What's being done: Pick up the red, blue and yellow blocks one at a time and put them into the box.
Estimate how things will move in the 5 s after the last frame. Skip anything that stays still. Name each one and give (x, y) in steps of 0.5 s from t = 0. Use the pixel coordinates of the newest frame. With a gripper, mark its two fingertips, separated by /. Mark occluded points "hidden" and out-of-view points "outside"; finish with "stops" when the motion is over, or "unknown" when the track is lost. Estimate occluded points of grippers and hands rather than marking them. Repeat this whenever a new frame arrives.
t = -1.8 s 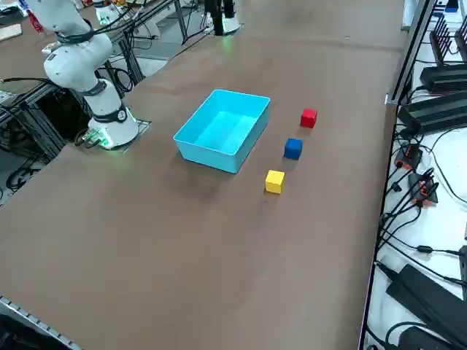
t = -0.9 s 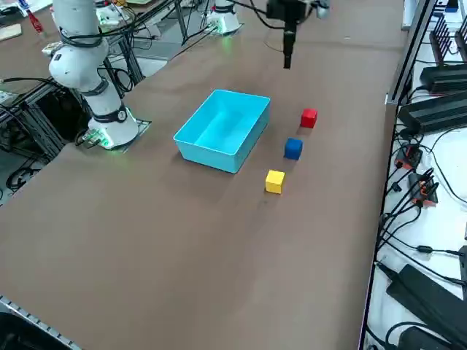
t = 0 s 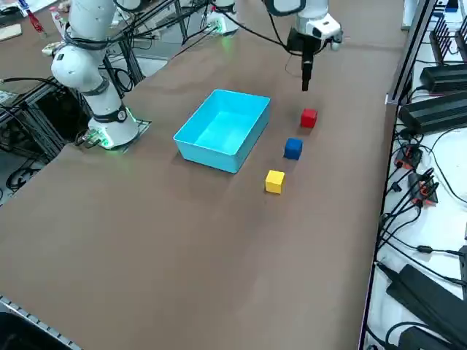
red block: (309, 118) (309, 118) (309, 118) (309, 118) (309, 118) (309, 118) (309, 118) (304, 116) (285, 106) (265, 96) (248, 90)
gripper: (305, 90)/(306, 75) (303, 96)/(304, 82) (307, 109)/(311, 95) (308, 115)/(313, 102) (309, 119)/(315, 105) (309, 121)/(314, 108) (308, 124)/(313, 112) (309, 123)/(314, 114) (309, 106)/(315, 96) (279, 93)/(285, 83) (238, 99)/(245, 89)

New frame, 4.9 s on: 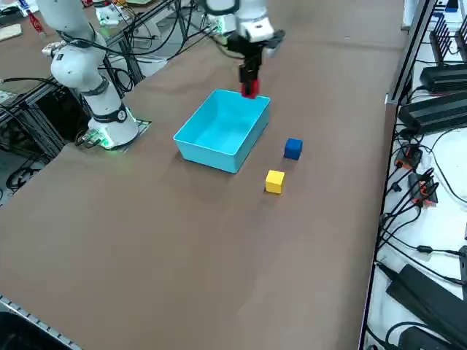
red block: (250, 88) (240, 96) (229, 104) (229, 114) (233, 124) stops
gripper: (247, 95)/(254, 86) (226, 108)/(233, 99) (224, 111)/(230, 101) (222, 104)/(231, 92) (249, 91)/(257, 78) (277, 129)/(284, 114) (289, 142)/(292, 126) (296, 148)/(297, 132) (296, 156)/(297, 140) stops

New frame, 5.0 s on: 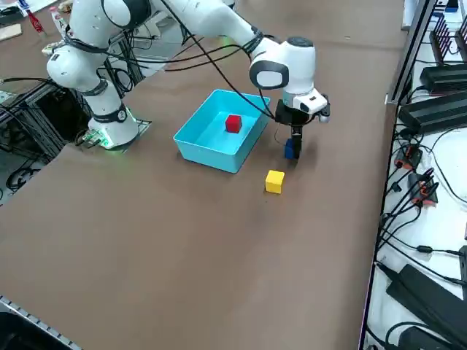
blue block: (293, 149) (280, 130) (266, 111) (245, 112) (222, 121) (219, 126) (223, 129) (226, 133) stops
gripper: (296, 158)/(296, 143) (292, 152)/(293, 140) (272, 116)/(276, 105) (234, 121)/(239, 110) (217, 130)/(223, 118) (217, 132)/(223, 120) (219, 132)/(227, 118) (236, 119)/(244, 104) (258, 134)/(264, 117) (263, 173)/(268, 152) (273, 182)/(276, 161)

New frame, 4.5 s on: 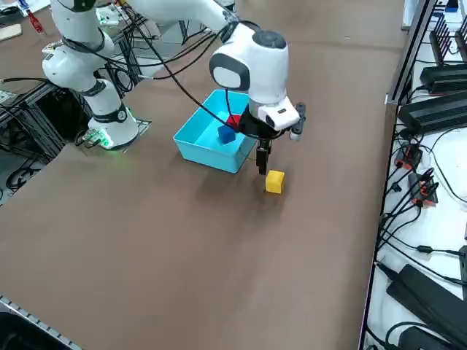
yellow block: (274, 182) (274, 182) (274, 183) (272, 176) (265, 149) (246, 131) (222, 128) (219, 136) (215, 145) stops
gripper: (263, 173)/(268, 152) (273, 182)/(276, 161) (276, 188)/(279, 168) (276, 195)/(277, 177) (274, 174)/(275, 158) (244, 131)/(248, 116) (215, 137)/(221, 123) (207, 140)/(213, 126) (205, 140)/(212, 124) (203, 136)/(211, 118) (212, 104)/(220, 84)

